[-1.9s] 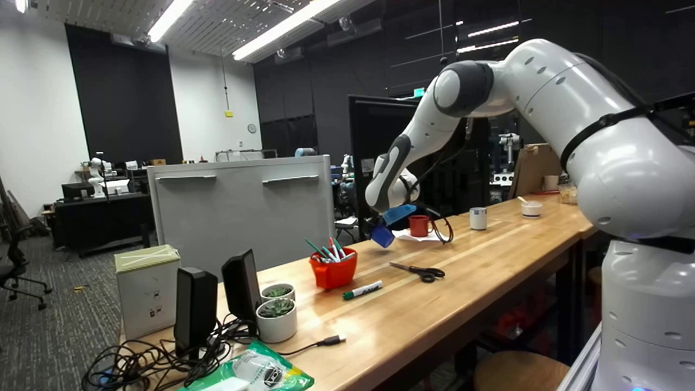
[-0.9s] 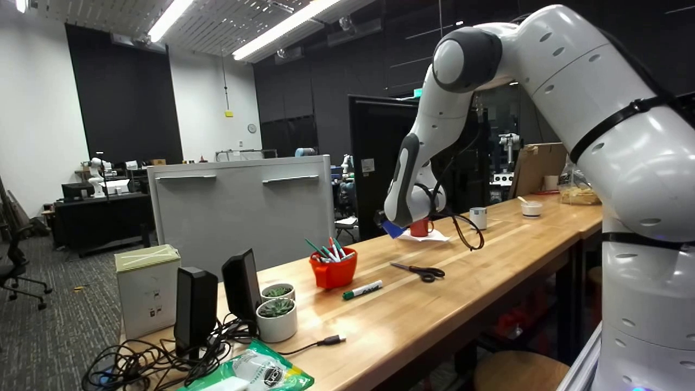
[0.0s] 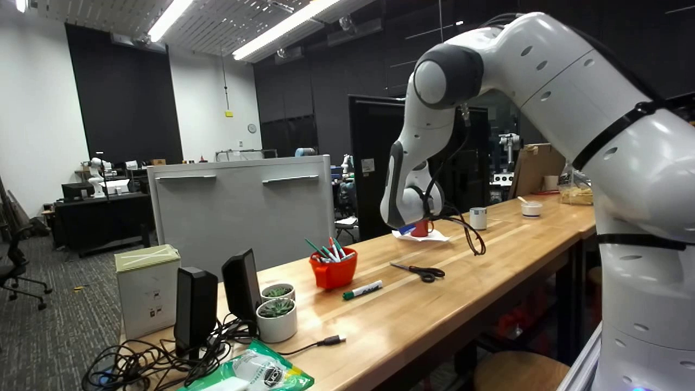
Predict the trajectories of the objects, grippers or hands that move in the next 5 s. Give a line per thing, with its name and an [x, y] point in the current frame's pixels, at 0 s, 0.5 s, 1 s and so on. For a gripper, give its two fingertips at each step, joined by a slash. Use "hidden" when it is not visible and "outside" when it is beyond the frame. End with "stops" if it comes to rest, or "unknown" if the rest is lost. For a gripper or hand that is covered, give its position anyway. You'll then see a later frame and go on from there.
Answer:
blue plastic cup: [404, 224] [411, 232] [415, 240] [416, 240] hidden hidden [412, 234] stops
gripper: [407, 215]/[390, 221] [417, 222]/[399, 227] [420, 227]/[402, 233] [426, 229]/[405, 237] [428, 234]/[408, 242] [417, 236]/[397, 244] [418, 224]/[399, 232] [426, 209]/[409, 214] [434, 212]/[421, 217] [432, 215]/[418, 219] [428, 215]/[416, 221]

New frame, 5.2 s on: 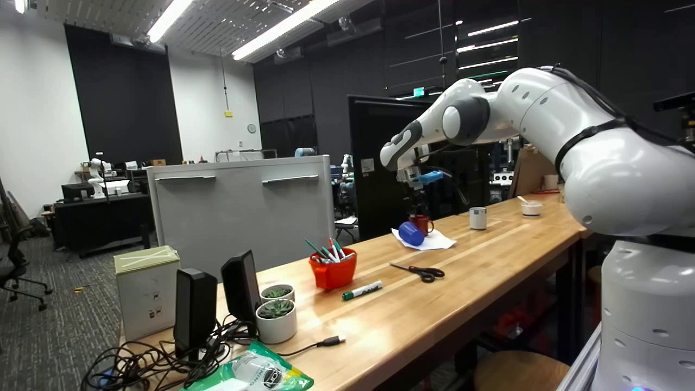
blue plastic cup: [412, 234] [412, 234] [412, 234] [412, 234] [412, 234] [412, 234] [413, 235] [415, 236] [418, 237] [423, 237] [427, 236]
gripper: [426, 217]/[417, 223] [422, 219]/[417, 225] [417, 220]/[415, 226] [413, 222]/[413, 228] [413, 224]/[414, 230] [412, 224]/[414, 228] [412, 223]/[413, 225] [413, 223]/[415, 227] [412, 224]/[415, 229] [413, 230]/[416, 234] [418, 243]/[420, 244]

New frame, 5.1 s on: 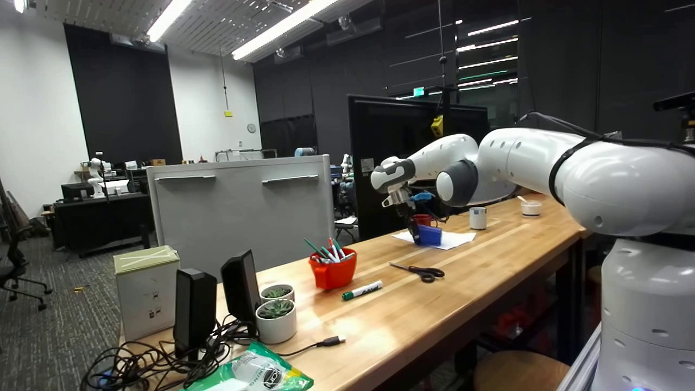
blue plastic cup: [428, 236] [425, 232] [418, 223] [407, 216] [396, 210] [390, 208] [402, 220] [402, 229] [396, 232] stops
gripper: [418, 243]/[420, 244] [416, 235]/[416, 235] [408, 227]/[408, 227] [396, 217]/[396, 217] [379, 203]/[379, 203] [385, 201]/[386, 202] [414, 215]/[415, 215] [408, 222]/[409, 222] [403, 226]/[404, 226] stops

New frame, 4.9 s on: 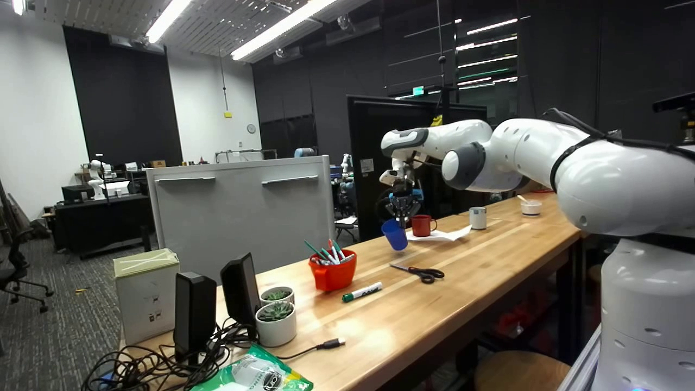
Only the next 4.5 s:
gripper: [402, 227]/[404, 227] [394, 232]/[395, 232] [393, 235]/[395, 235] [388, 234]/[401, 235] [380, 233]/[404, 233] [380, 232]/[403, 231] [380, 228]/[403, 224] [372, 219]/[393, 219] [364, 217]/[385, 216] [358, 222]/[379, 217]

